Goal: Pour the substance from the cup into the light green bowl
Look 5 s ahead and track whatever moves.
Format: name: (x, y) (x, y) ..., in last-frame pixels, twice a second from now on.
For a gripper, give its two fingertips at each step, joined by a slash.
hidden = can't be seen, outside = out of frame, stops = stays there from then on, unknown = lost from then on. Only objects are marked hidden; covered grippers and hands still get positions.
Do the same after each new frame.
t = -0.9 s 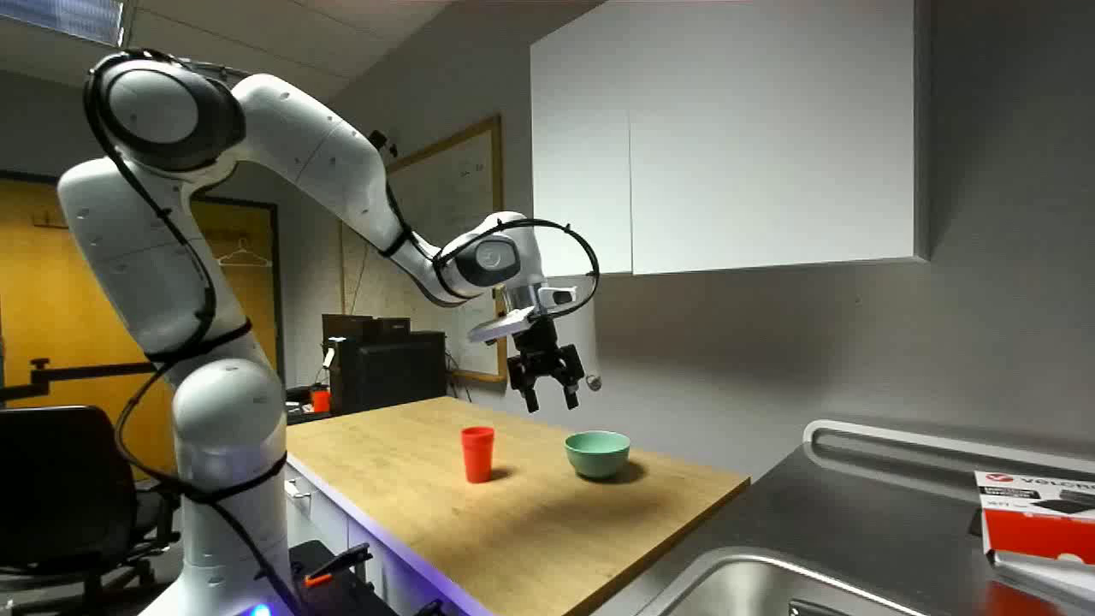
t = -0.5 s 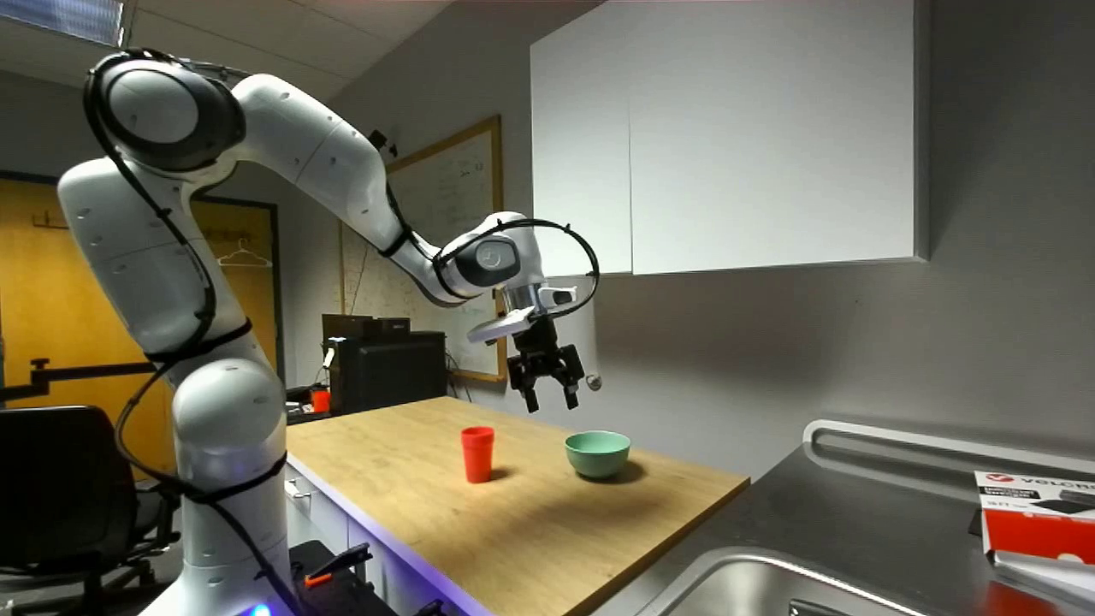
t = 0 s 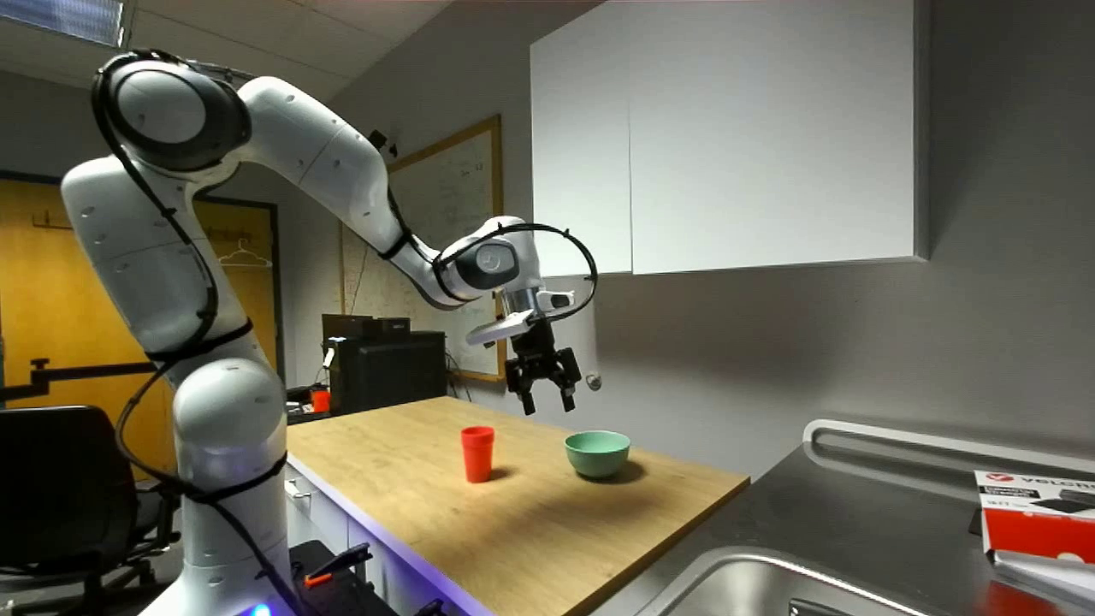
red plastic cup: (477, 453) (477, 453) (477, 453) (477, 453) (477, 453) (479, 453) (483, 452) (489, 449) (504, 428) (542, 393) (572, 383)
gripper: (572, 410)/(534, 414) (541, 416)/(503, 425) (516, 407)/(479, 421) (489, 408)/(452, 422) (477, 419)/(438, 429) (479, 436)/(439, 438) (488, 450)/(453, 449) (481, 454)/(468, 454) (491, 430)/(488, 430) (535, 388)/(532, 388) (563, 379)/(561, 379)

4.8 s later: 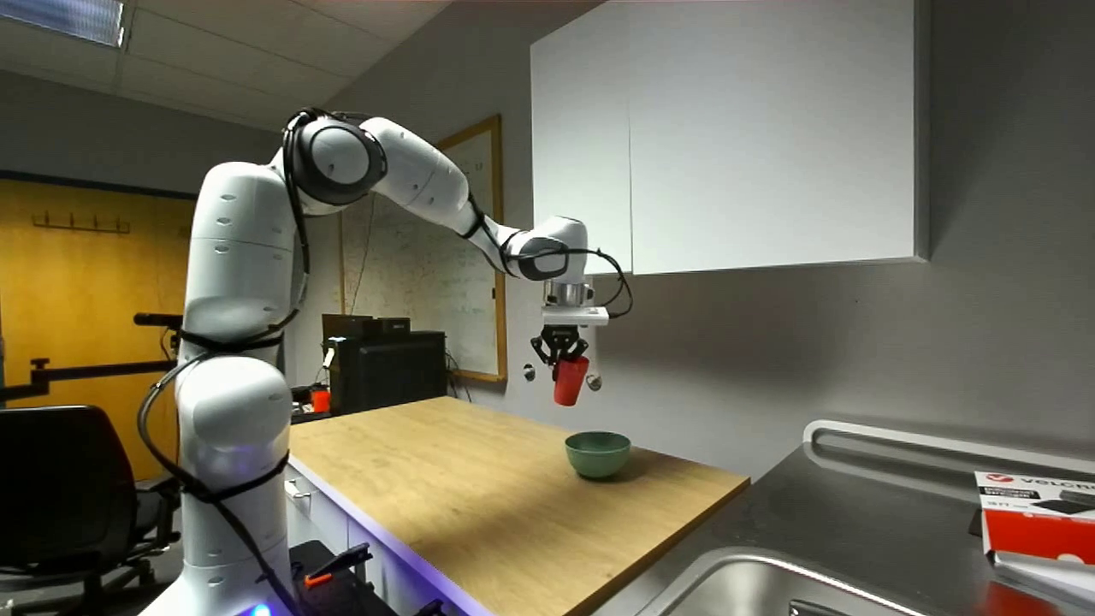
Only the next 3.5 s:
gripper: (558, 380)/(556, 380) (565, 377)/(562, 376) (572, 384)/(570, 383) (569, 391)/(567, 389) (560, 390)/(559, 388) (567, 383)/(566, 381) (574, 366)/(574, 364) (579, 361)/(578, 359)

